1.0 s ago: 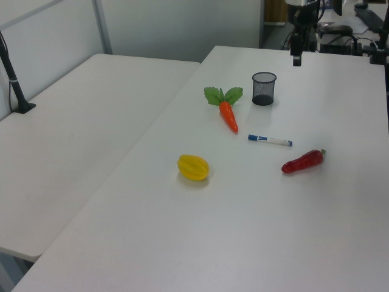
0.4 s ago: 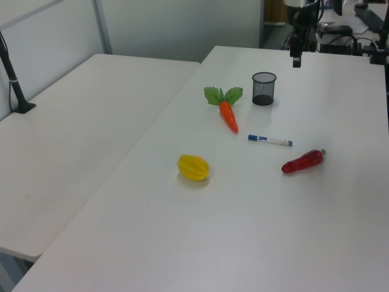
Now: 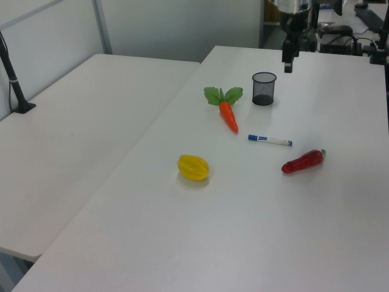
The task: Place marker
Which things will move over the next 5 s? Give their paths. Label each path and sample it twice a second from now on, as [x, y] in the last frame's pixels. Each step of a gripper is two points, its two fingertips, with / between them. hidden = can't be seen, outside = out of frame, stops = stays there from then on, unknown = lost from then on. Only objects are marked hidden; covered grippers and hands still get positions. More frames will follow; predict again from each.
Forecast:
white marker with blue cap: [270, 141] [270, 141] [270, 141] [270, 141] [270, 141] [269, 136] [273, 114] [279, 88] [279, 67] [270, 54] [258, 58]
gripper: [294, 58]/[287, 72] [278, 82]/[272, 97] [267, 108]/[259, 123] [263, 126]/[257, 139] [262, 136]/[259, 142] [260, 138]/[258, 141] [263, 113]/[262, 115] [267, 85]/[265, 87] [275, 66]/[273, 68] [264, 48]/[261, 50] [252, 52]/[250, 53]

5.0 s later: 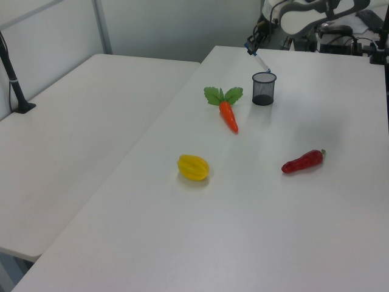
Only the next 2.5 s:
white marker with blue cap: [258, 58] [256, 68] [261, 80] [262, 84] stops
gripper: [253, 52]/[250, 53] [251, 62]/[248, 64] [252, 63]/[246, 66] [253, 59]/[239, 68] [254, 58]/[241, 69] [274, 57]/[264, 70]

